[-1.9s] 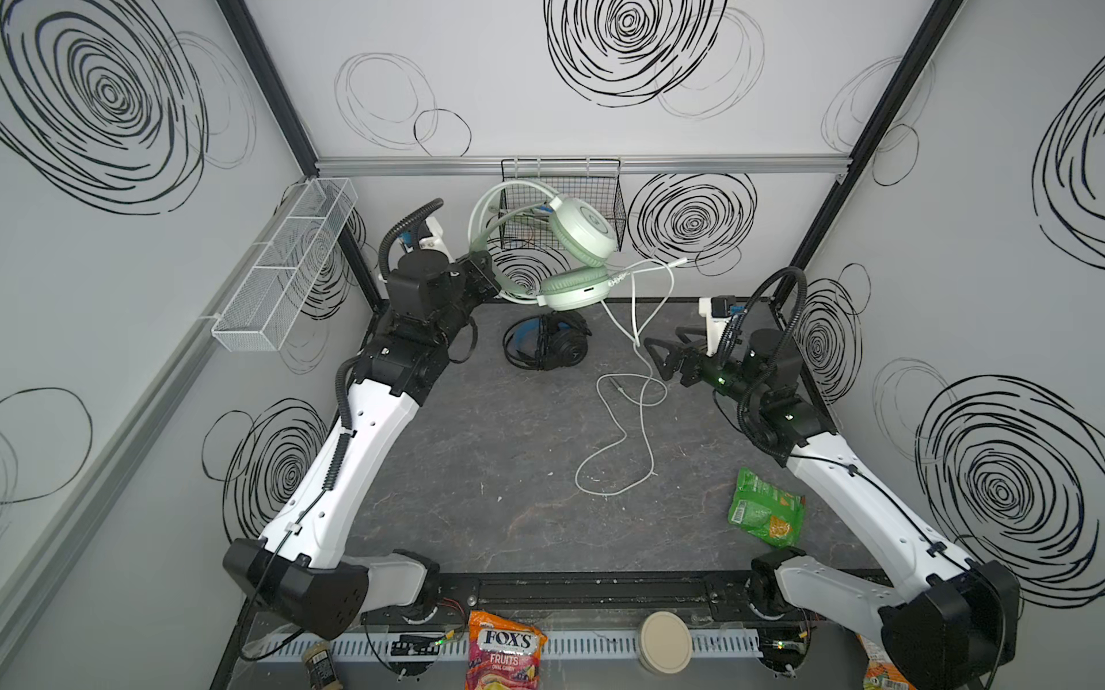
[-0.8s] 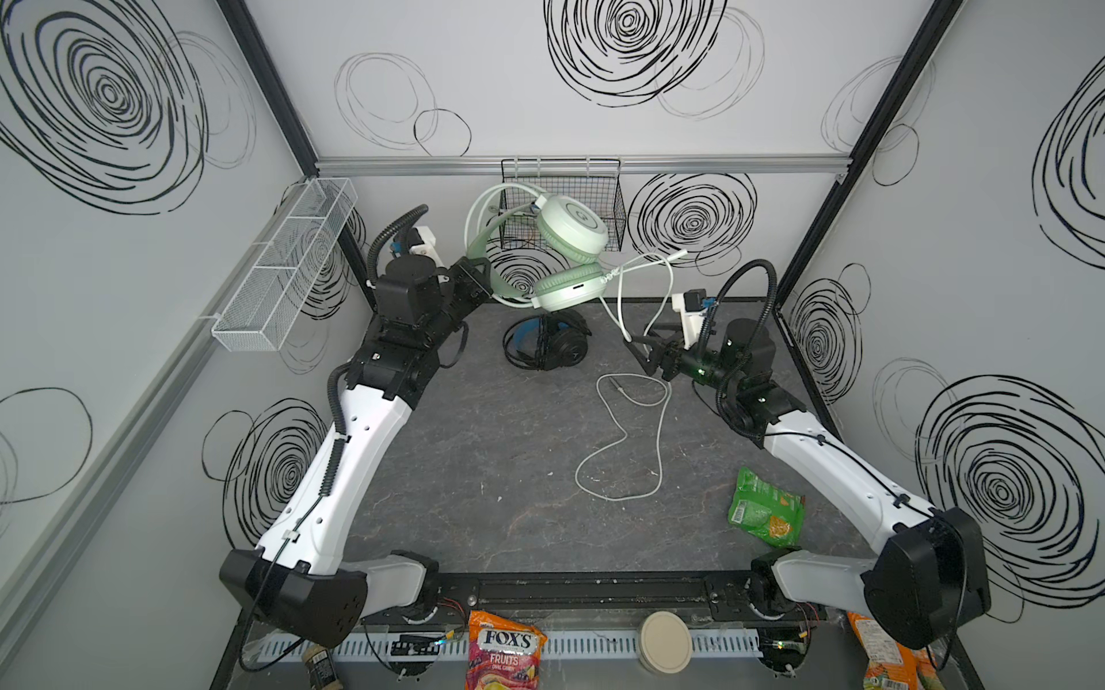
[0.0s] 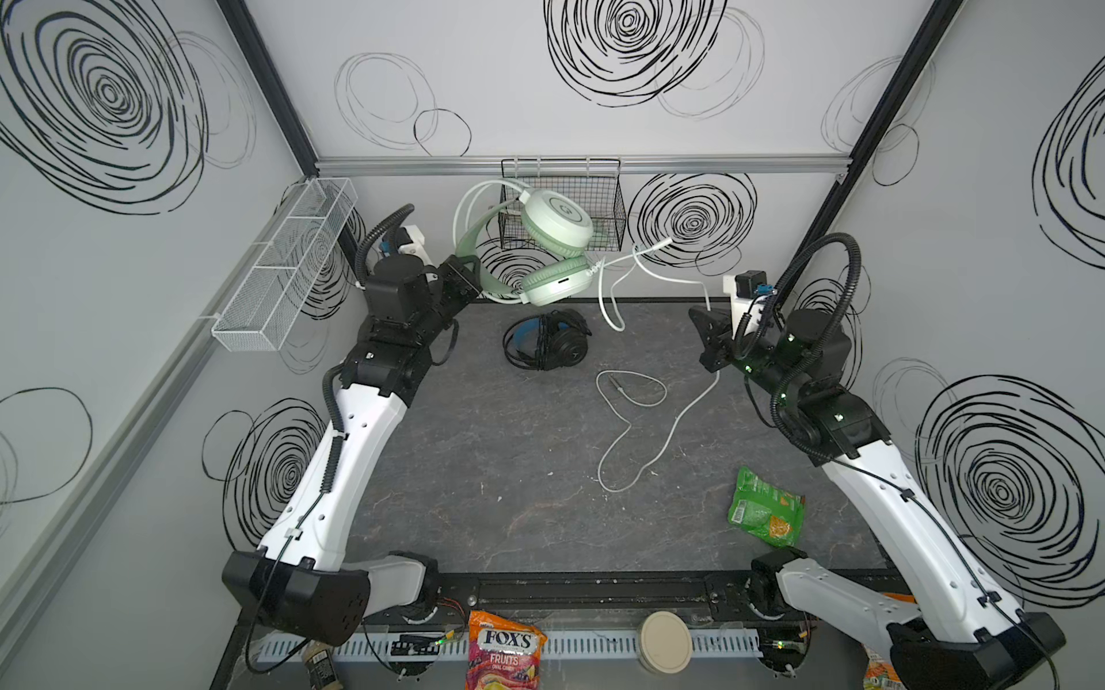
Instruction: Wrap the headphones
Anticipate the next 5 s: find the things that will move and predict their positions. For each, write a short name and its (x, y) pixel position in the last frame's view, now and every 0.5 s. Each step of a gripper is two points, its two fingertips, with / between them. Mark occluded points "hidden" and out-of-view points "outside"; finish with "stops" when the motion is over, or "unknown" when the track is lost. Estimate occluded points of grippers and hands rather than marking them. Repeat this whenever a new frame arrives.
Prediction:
mint green wired headphones: (537, 250) (558, 309) (565, 289) (556, 213) (574, 208) (605, 297) (642, 386) (648, 428) (618, 406) (586, 357) (550, 332)
robot's left gripper: (477, 262)/(478, 261) (494, 303)/(495, 303) (515, 299)/(516, 299) (501, 204)/(502, 203) (546, 208)/(546, 207) (587, 280)/(588, 280) (603, 353)/(604, 353) (603, 383)/(604, 384) (559, 376)/(561, 376) (518, 342)/(520, 342) (476, 323)/(478, 322)
robot's right gripper: (694, 311)/(694, 311) (716, 245)/(717, 245) (718, 287)/(719, 287) (674, 342)/(675, 341) (652, 358)/(652, 357) (667, 320)/(668, 320) (683, 285)/(684, 285) (687, 273)/(688, 272) (657, 284)/(658, 284) (620, 304)/(620, 303) (597, 323)/(597, 322)

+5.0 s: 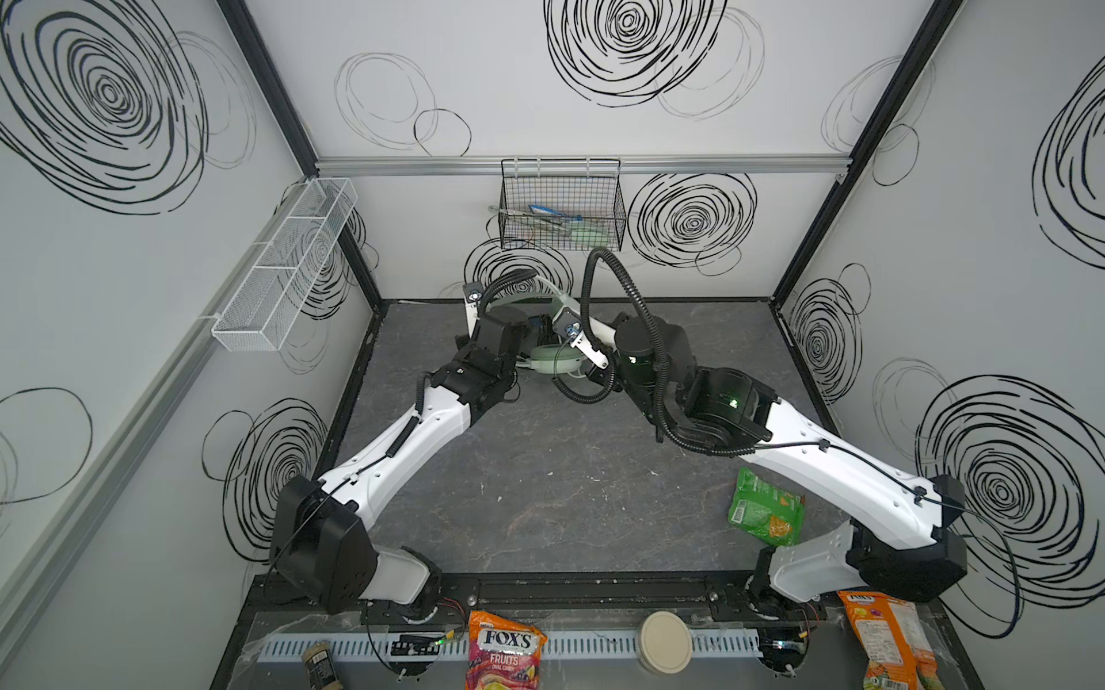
mint green wired headphones: (551, 335) (538, 303) (521, 272) (513, 247) (518, 272) (532, 302) (517, 307) (516, 276) (529, 257) (538, 246) (550, 238)
robot's left gripper: (480, 323)/(482, 322) (462, 313)/(464, 313) (468, 291)/(469, 290) (451, 277)/(451, 276) (449, 285)/(450, 283) (468, 306)/(469, 305) (451, 314)/(452, 313) (449, 280)/(450, 279) (456, 257)/(457, 256) (469, 256)/(471, 255) (480, 251)/(482, 250)
robot's right gripper: (597, 322)/(598, 322) (583, 348)/(584, 347) (573, 377)/(574, 376) (593, 385)/(594, 385) (647, 340)/(647, 340) (673, 256)/(674, 256) (751, 217)/(752, 216) (773, 283)/(774, 282) (677, 362)/(719, 346) (619, 369)/(655, 331) (588, 355)/(595, 343)

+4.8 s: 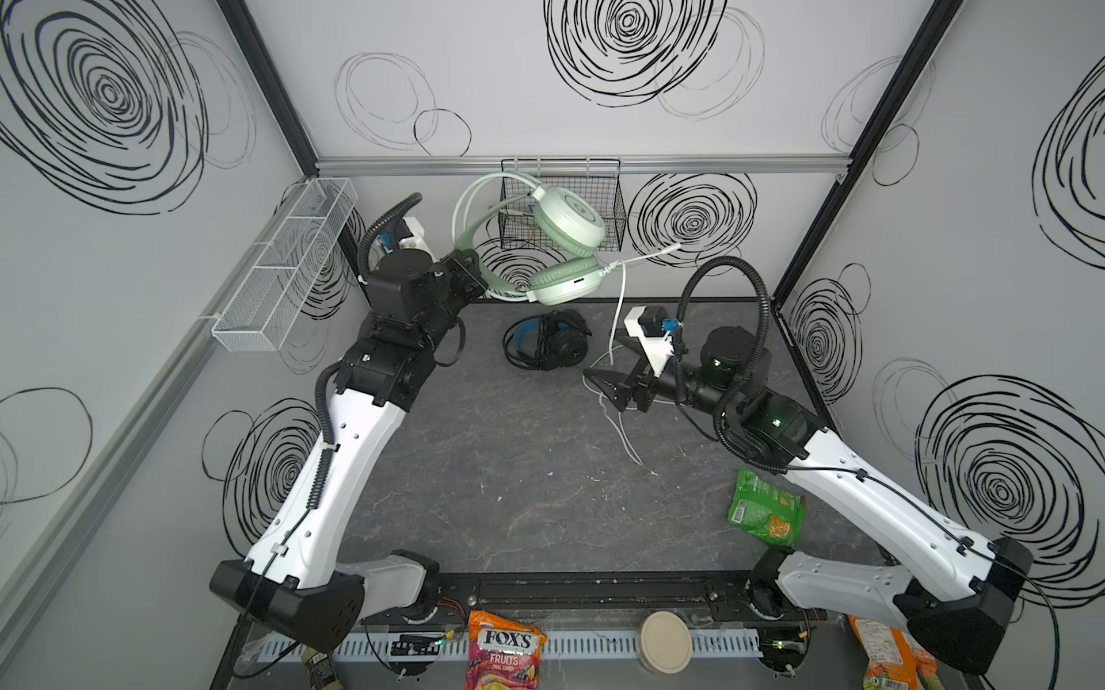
mint green wired headphones: (544, 241) (561, 230) (578, 219) (592, 243) (610, 260) (628, 311) (620, 356) (605, 385) (597, 409) (588, 393) (583, 356)
robot's left gripper: (474, 255)/(475, 254) (511, 247)/(512, 246) (551, 252)/(551, 250) (573, 271)/(574, 269) (578, 273)/(579, 272) (565, 293)/(566, 293) (547, 332)/(549, 332) (542, 345)/(544, 346) (549, 363)/(550, 363) (518, 361)/(520, 361) (507, 343)/(509, 342)
robot's right gripper: (585, 368)/(609, 335) (581, 347)/(585, 340) (574, 338)/(576, 336) (594, 317)/(595, 316) (596, 320)/(596, 319) (606, 308)/(609, 305) (612, 303)/(619, 295) (622, 312)/(629, 303) (642, 300)/(651, 290) (621, 303)/(626, 297) (617, 301)/(620, 299)

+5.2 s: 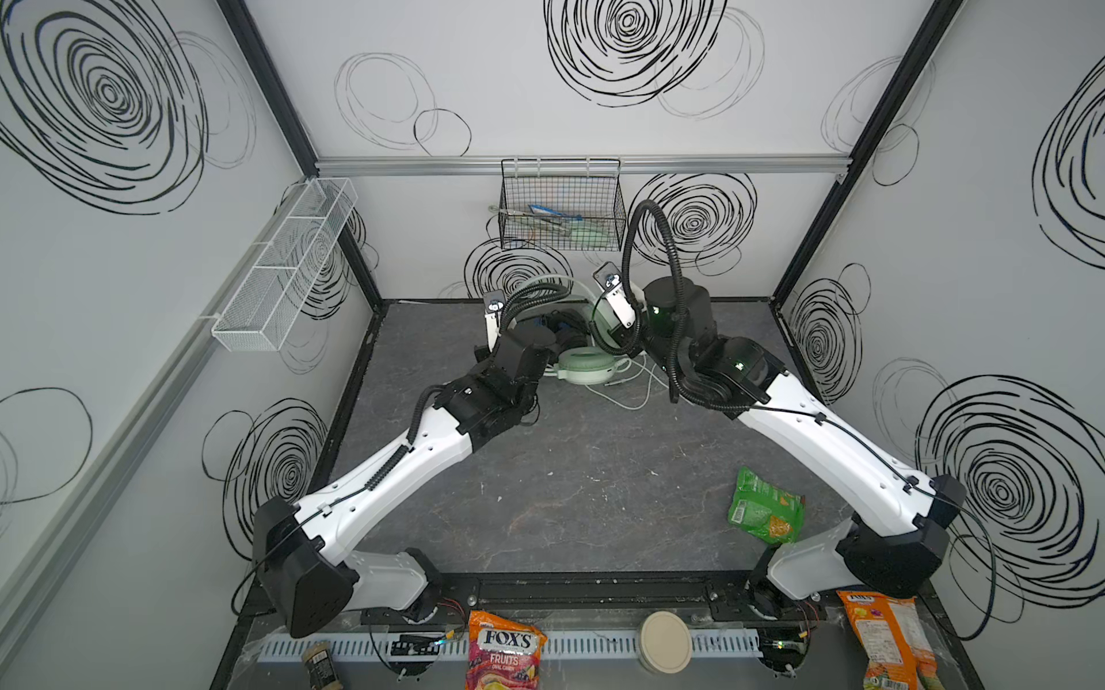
mint green wired headphones: (580, 338) (551, 285) (546, 276) (539, 270) (542, 256) (548, 239) (551, 286) (561, 401) (579, 402) (584, 400) (588, 398)
robot's left gripper: (504, 327)/(506, 326) (484, 290)/(486, 289) (473, 282)/(474, 281) (462, 277)/(463, 276) (478, 268)/(479, 267) (482, 255)/(483, 254) (486, 285)/(487, 284) (495, 375)/(497, 375) (536, 335)/(537, 336) (551, 323)/(552, 324) (534, 334)/(536, 335)
robot's right gripper: (620, 298)/(623, 296) (587, 319)/(592, 315) (614, 302)/(644, 284) (640, 361)/(674, 349) (620, 382)/(643, 365) (632, 417)/(653, 395) (632, 383)/(660, 367) (679, 309)/(725, 285) (609, 334)/(624, 321) (624, 348)/(627, 341) (612, 343)/(613, 339)

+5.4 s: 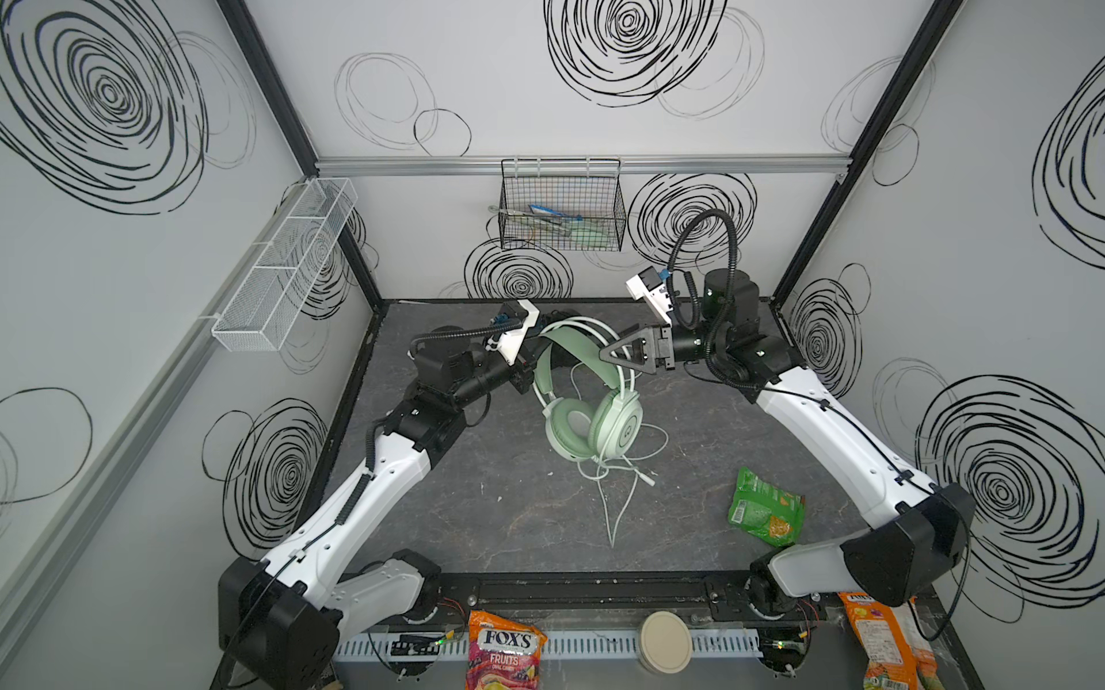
mint green wired headphones: (592, 397) (603, 386) (614, 375) (625, 369) (632, 367) (624, 371) (603, 351) (578, 326) (576, 317) (595, 322) (608, 313)
robot's left gripper: (553, 333)/(554, 335) (554, 317)/(575, 335) (510, 318)/(547, 319) (543, 331)/(579, 326) (555, 355)/(594, 359) (565, 356)/(578, 358) (536, 348)/(537, 348) (513, 319)/(514, 319) (525, 311)/(526, 311) (546, 309)/(546, 309) (554, 303)/(554, 303)
robot's right gripper: (599, 355)/(597, 349) (600, 355)/(600, 355) (580, 366)/(581, 365) (603, 399)/(603, 398) (597, 400)/(597, 399) (593, 405)/(593, 404) (589, 409)/(607, 369) (676, 365)/(716, 342) (646, 383)/(674, 357) (629, 374)/(654, 346) (628, 364)/(649, 340)

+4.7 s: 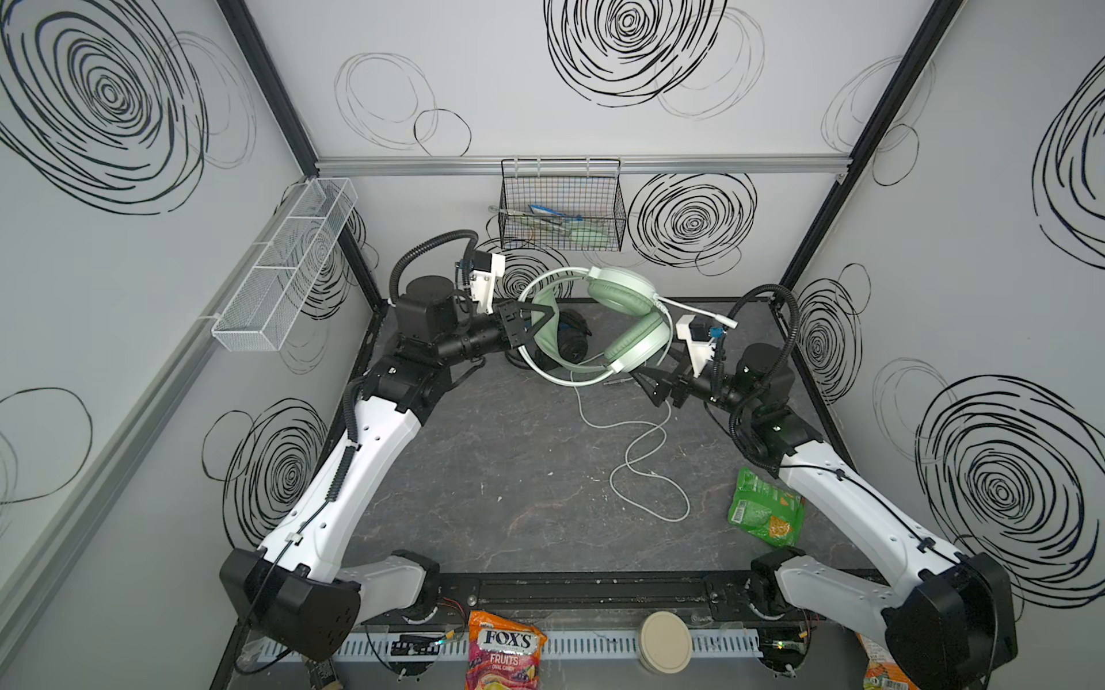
mint green wired headphones: (604, 324) (611, 302) (615, 277) (601, 292) (570, 357) (603, 415) (614, 419) (587, 381) (548, 344) (536, 326) (532, 323)
robot's left gripper: (551, 312)/(552, 311) (554, 289)/(555, 289) (548, 263)/(548, 263) (548, 292)/(549, 292) (525, 345)/(526, 345) (564, 400)/(565, 401) (577, 398)/(578, 399) (550, 367)/(552, 367) (506, 342)/(507, 342) (481, 326)/(483, 325) (488, 328)/(490, 327)
robot's right gripper: (629, 367)/(653, 341) (628, 367)/(647, 345) (630, 359)/(634, 355) (692, 343)/(693, 342) (750, 320)/(751, 320) (714, 306)/(715, 306) (647, 310)/(648, 309) (604, 335)/(605, 334) (607, 342)/(611, 338) (659, 311)/(662, 309) (674, 294)/(677, 292)

